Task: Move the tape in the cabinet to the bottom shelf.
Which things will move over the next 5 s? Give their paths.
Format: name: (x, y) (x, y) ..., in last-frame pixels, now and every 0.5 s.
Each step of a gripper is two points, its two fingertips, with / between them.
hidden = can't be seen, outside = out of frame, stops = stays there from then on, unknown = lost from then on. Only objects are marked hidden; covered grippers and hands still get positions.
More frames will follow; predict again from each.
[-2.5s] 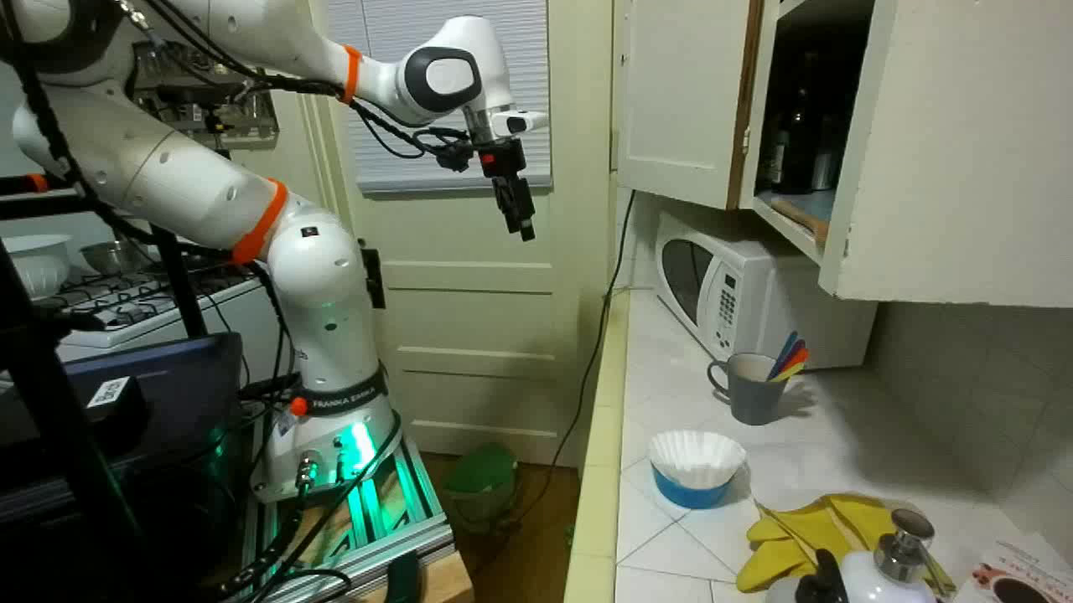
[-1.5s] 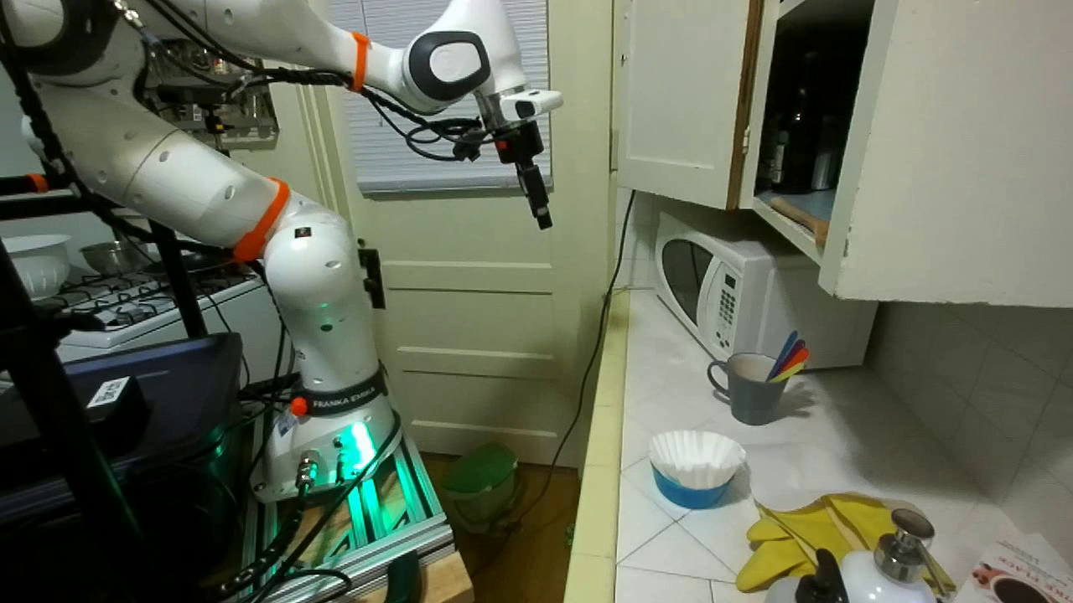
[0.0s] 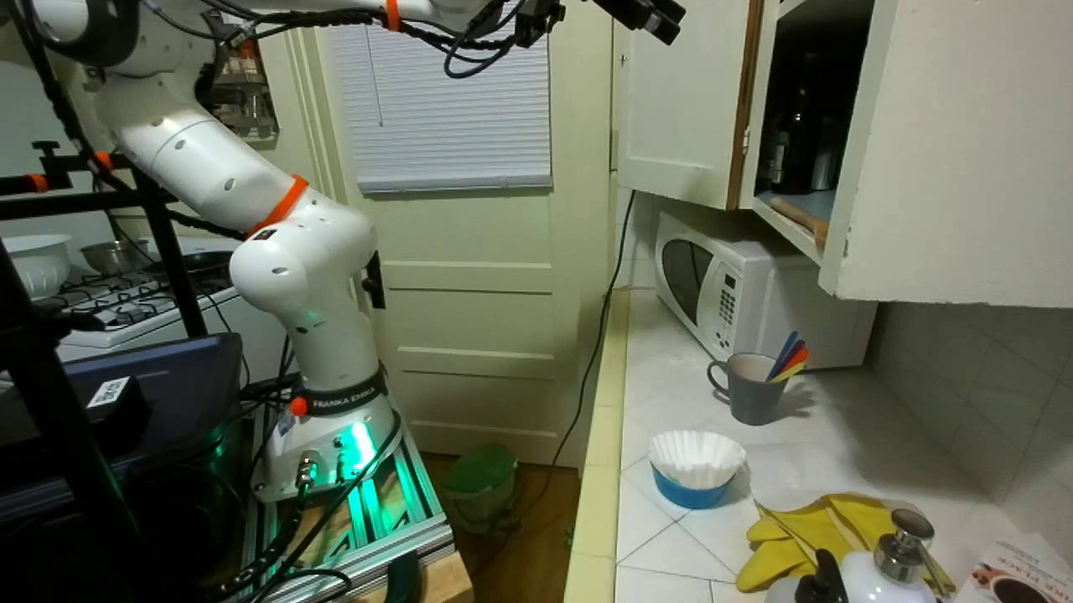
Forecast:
gripper: (680, 32)/(685, 17) outside outside outside outside outside outside outside outside outside outside

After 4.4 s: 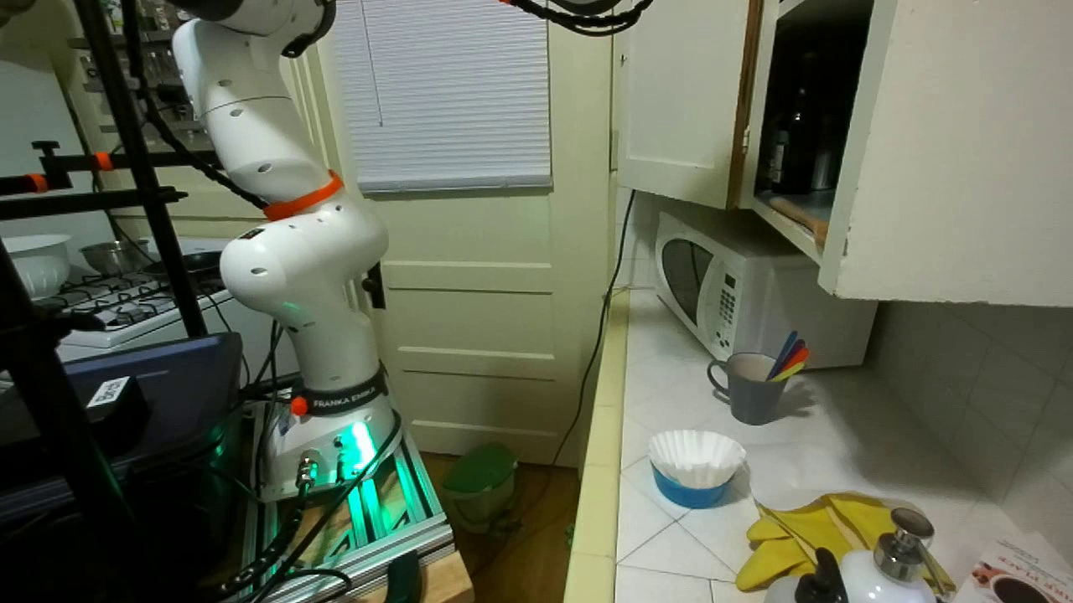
white masking tape roll: hidden hidden hidden hidden hidden hidden hidden (687, 82) (768, 116) (793, 125) (806, 133)
gripper: outside outside outside outside outside outside outside (695, 75)/(690, 76) (772, 118)/(767, 120) (815, 116)/(810, 118) (810, 143)/(805, 143)

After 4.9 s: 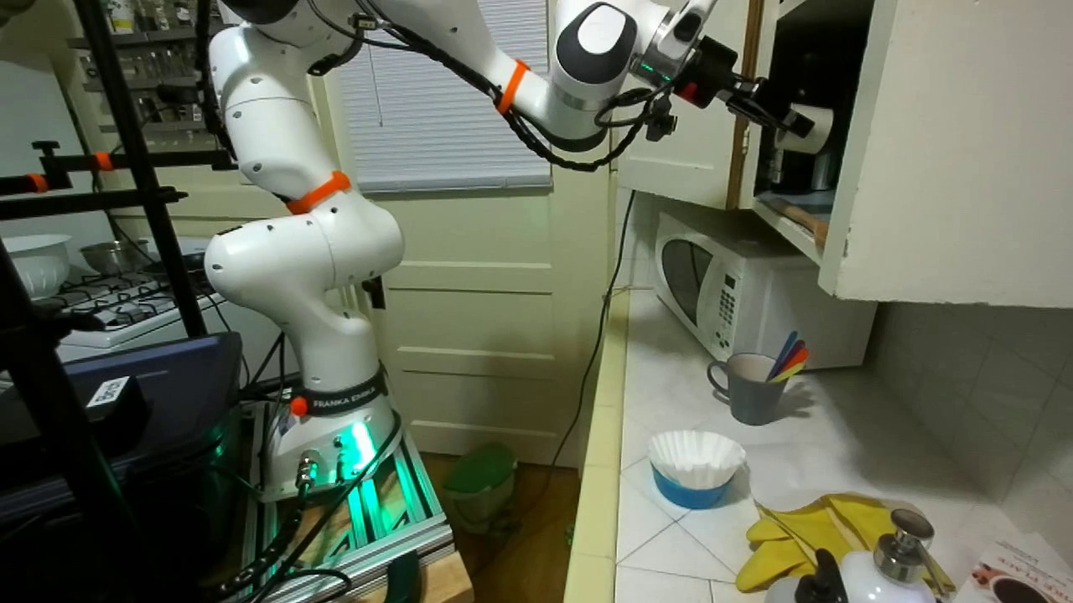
white masking tape roll: (805, 129) (811, 142) (817, 155) (824, 169) (836, 181) (843, 184) hidden hidden hidden hidden hidden
gripper: (809, 131)/(805, 132) (814, 145)/(809, 146) (820, 155)/(816, 156) (833, 174)/(828, 174) (845, 190)/(840, 190) (852, 194)/(847, 195) (867, 204)/(860, 204) (871, 208)/(849, 207) (882, 193)/(855, 194) (887, 185)/(860, 187) (895, 146)/(863, 149)

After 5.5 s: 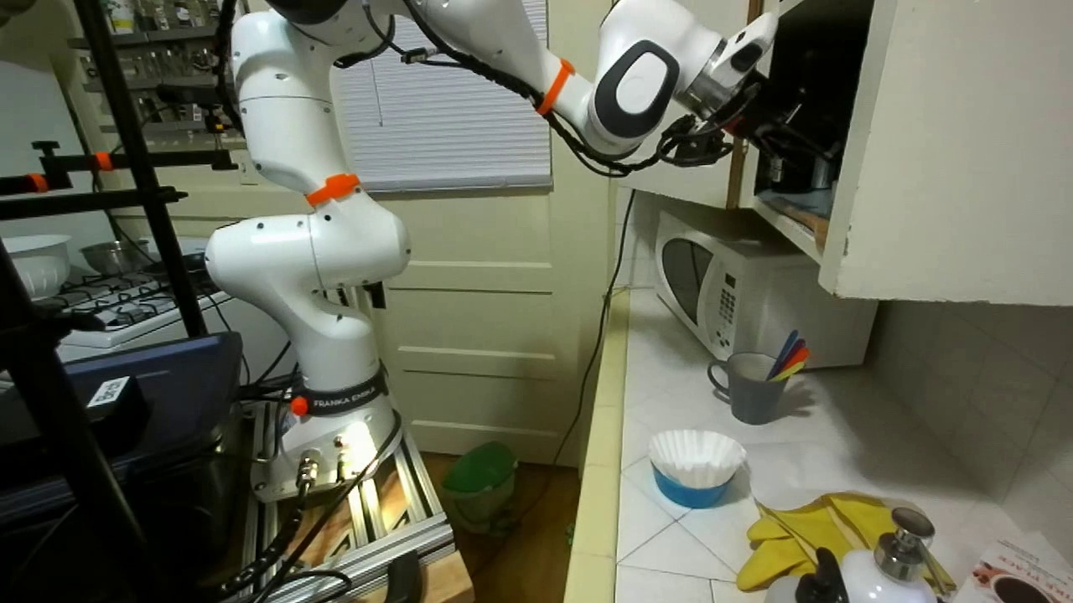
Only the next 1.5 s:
gripper: (847, 167)/(810, 171) (816, 203)/(774, 205) (783, 164)/(748, 166) (732, 121)/(708, 121)

